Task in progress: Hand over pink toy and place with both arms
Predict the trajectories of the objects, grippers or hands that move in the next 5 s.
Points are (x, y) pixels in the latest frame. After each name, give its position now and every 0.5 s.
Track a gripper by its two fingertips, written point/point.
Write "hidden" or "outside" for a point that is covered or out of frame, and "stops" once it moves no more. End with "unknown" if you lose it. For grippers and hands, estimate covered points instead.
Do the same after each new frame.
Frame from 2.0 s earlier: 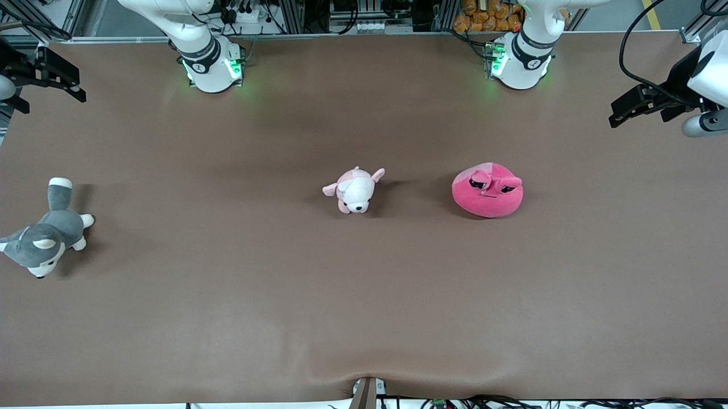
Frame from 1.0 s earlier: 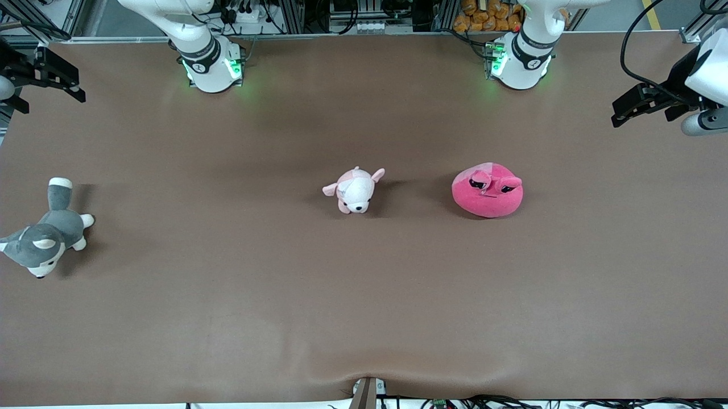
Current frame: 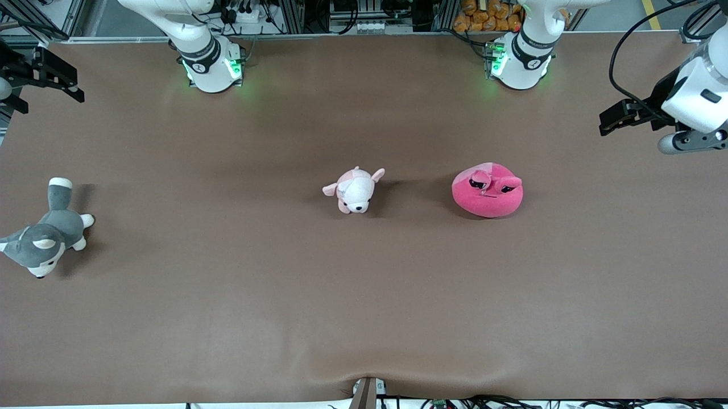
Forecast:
robot's left gripper: (605, 134)/(653, 128) (597, 142)/(642, 130) (597, 150)/(637, 131) (591, 151)/(626, 124) (573, 166)/(595, 133) (553, 182)/(560, 146) (539, 191)/(538, 156) (523, 196)/(520, 163) (521, 196)/(518, 166) (514, 192)/(513, 175) (507, 186)/(506, 182)

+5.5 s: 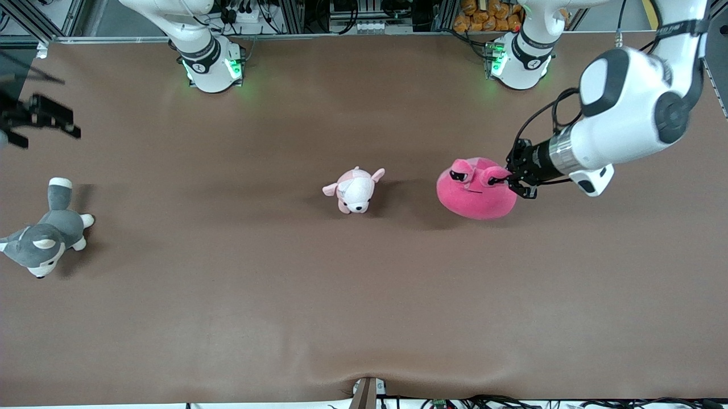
round bright pink plush toy: (477, 189) (411, 177) (362, 178) (339, 177) (327, 173) (324, 172) (259, 180) (199, 182) (185, 212) stops
robot's left gripper: (499, 179)/(498, 175) (435, 161)/(435, 157) (374, 166)/(373, 162) (343, 158)/(342, 154) (339, 155)/(338, 151) (338, 153)/(337, 149) (378, 179)/(368, 149) (489, 213)/(487, 171) (557, 206)/(579, 173) (600, 158)/(644, 141) (617, 122)/(665, 110)
robot's right gripper: (28, 143)/(77, 134) (82, 166)/(126, 166) (175, 146)/(198, 169) (274, 140)/(293, 173) (285, 150)/(297, 172) (290, 161)/(291, 164) (228, 165)/(229, 168) (157, 171)/(159, 174) (153, 207)/(154, 209) (146, 203)/(151, 211) (109, 192)/(132, 219)

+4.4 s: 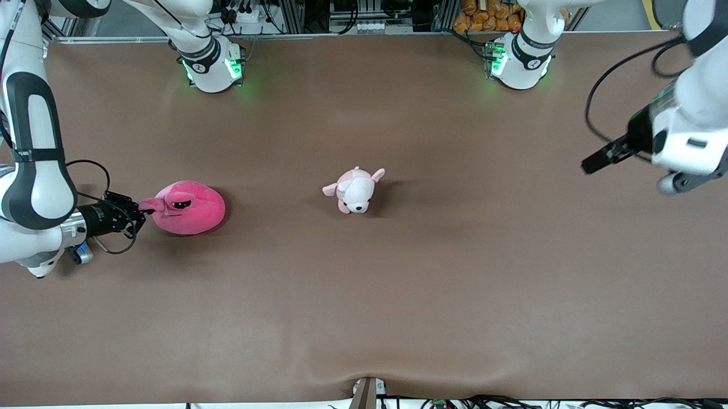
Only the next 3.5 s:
robot's left gripper: (589, 171)/(628, 149) (617, 130)/(665, 118) (616, 118)/(664, 107) (615, 108)/(665, 100) (608, 90)/(657, 85) (614, 110)/(665, 107) (614, 115)/(664, 111) (609, 114)/(657, 109)
robot's right gripper: (149, 205)/(151, 208) (121, 195)/(139, 218) (85, 169)/(117, 189) (20, 112)/(75, 106) (42, 109)/(95, 102) (35, 108)/(89, 101) stops

